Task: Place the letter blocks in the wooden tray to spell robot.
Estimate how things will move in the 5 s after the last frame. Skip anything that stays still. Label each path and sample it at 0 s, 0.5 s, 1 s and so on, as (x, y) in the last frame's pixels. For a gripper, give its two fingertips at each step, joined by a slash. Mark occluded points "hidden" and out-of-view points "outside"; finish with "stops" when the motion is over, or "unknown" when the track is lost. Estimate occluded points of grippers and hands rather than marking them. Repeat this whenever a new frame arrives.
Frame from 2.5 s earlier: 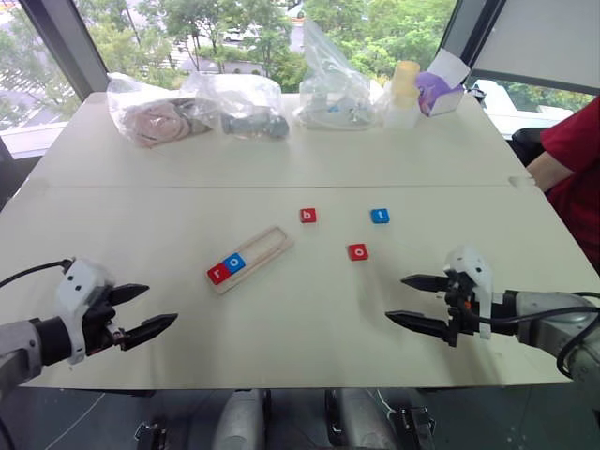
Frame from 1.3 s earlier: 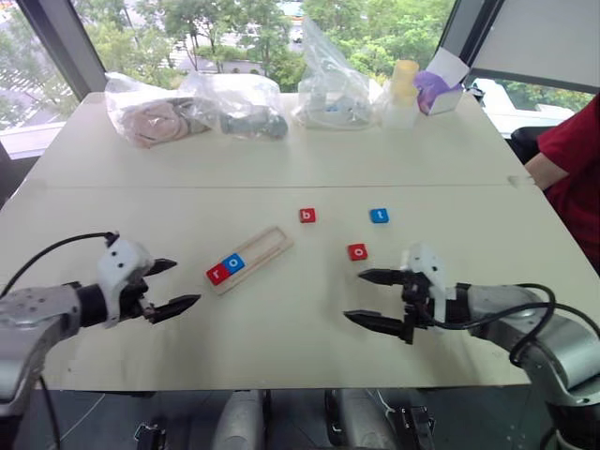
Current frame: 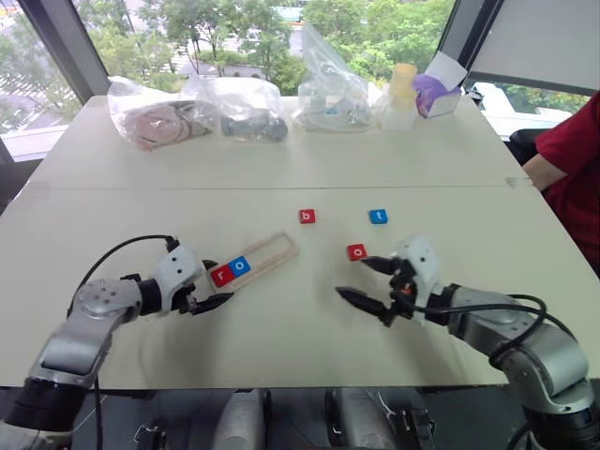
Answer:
wooden tray: (253, 263) (273, 274) (295, 279) (291, 280) (293, 280) (296, 279) (290, 278) (290, 279) (291, 279) (288, 279) (293, 279)
red r block: (222, 276) (239, 277) (260, 277) stops
blue o block: (239, 266) (258, 273) (278, 276) (275, 276) (276, 276) (278, 275) (273, 275) (274, 275) (274, 277) (271, 277) (276, 276)
red b block: (308, 216) (306, 216) (303, 216) (300, 215) (304, 214) (363, 221) (412, 271) (414, 273) (405, 269) (374, 254) (322, 246)
red o block: (358, 252) (356, 252) (352, 251) hidden hidden (353, 251) (347, 249) (347, 250) (347, 250) (345, 250) (350, 250)
blue t block: (380, 216) (377, 216) (374, 216) (369, 214) (371, 214) hidden (367, 214) (368, 214) (368, 215) (365, 214) hidden
left gripper: (218, 263)/(234, 293) (239, 262)/(245, 298) (261, 260)/(260, 299) (239, 247)/(246, 288) (230, 227)/(244, 267) (253, 224)/(268, 266) (285, 235)/(296, 278) (283, 241)/(291, 286) (272, 251)/(276, 298) (244, 258)/(250, 301) (220, 258)/(230, 300)
right gripper: (360, 260)/(335, 288) (381, 243)/(352, 267) (382, 235)/(351, 258) (340, 212)/(316, 229) (322, 205)/(307, 221) (367, 209)/(354, 224) (414, 254)/(398, 270) (421, 251)/(400, 272) (420, 250)/(403, 280) (377, 242)/(369, 265) (318, 235)/(315, 256)

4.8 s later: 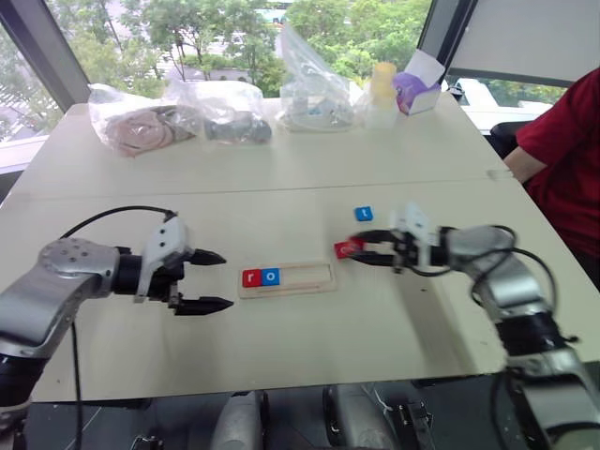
red b block: (355, 246) (311, 262) (300, 278) stops
red o block: (344, 249) (353, 250) (355, 250) (355, 250) hidden (357, 252) (354, 251) (390, 248) (420, 258) (428, 266) (430, 268)
blue t block: (364, 214) hidden (376, 216) (376, 216) (379, 216) hidden (374, 215) stops
left gripper: (227, 262)/(234, 303) (218, 259)/(228, 302) (216, 259)/(229, 302) (217, 257)/(230, 299) (224, 254)/(238, 296) (243, 237)/(258, 279) (267, 224)/(282, 265) (284, 222)/(297, 265) (298, 230)/(309, 274) (284, 242)/(288, 290) (271, 246)/(275, 297)
right gripper: (351, 237)/(349, 256) (305, 252)/(303, 272) (293, 268)/(292, 289) (292, 265)/(292, 284) (309, 228)/(301, 260) (335, 215)/(318, 244) (345, 233)/(333, 252) (386, 236)/(376, 253) (421, 239)/(401, 253) (431, 236)/(405, 260) (425, 244)/(410, 277)

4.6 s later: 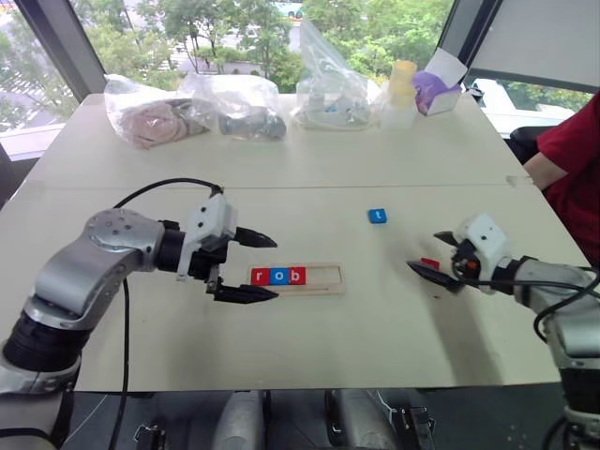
red o block: (429, 266) (430, 268) (392, 252) (345, 259) (318, 273) stops
left gripper: (277, 246)/(279, 294) (270, 247)/(274, 297) (259, 246)/(264, 296) (238, 253)/(244, 300) (230, 260)/(236, 304) (230, 259)/(238, 302) (231, 257)/(239, 300) (231, 255)/(239, 299) (240, 245)/(249, 289) (273, 210)/(288, 251) (277, 210)/(293, 250)
right gripper: (433, 234)/(406, 262) (423, 247)/(411, 280) (383, 240)/(376, 262) (334, 250)/(332, 268) (308, 261)/(306, 283) (308, 253)/(305, 286) (315, 250)/(311, 288) (322, 245)/(316, 284) (339, 231)/(328, 267) (391, 200)/(365, 215) (373, 203)/(359, 219)

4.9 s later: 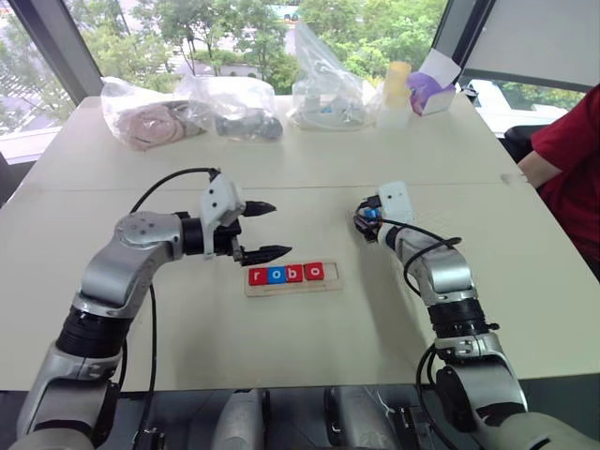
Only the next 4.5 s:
blue t block: (372, 215) (388, 233) (403, 251) (412, 262) (412, 262) (383, 266) (346, 271) (337, 272) (333, 271) (331, 271)
left gripper: (277, 208)/(292, 247) (281, 218)/(293, 259) (286, 227)/(293, 270) (278, 236)/(282, 281) (274, 248)/(276, 298) (258, 253)/(261, 302) (240, 256)/(244, 303) (237, 255)/(244, 301) (239, 252)/(246, 298) (239, 249)/(247, 295)
right gripper: (367, 202)/(355, 218) (394, 206)/(374, 220) (421, 210)/(392, 222) (432, 217)/(402, 239) (412, 244)/(401, 267) (378, 255)/(374, 277) (341, 261)/(341, 282) (332, 261)/(332, 283) (326, 259)/(326, 282) (324, 251)/(326, 289)

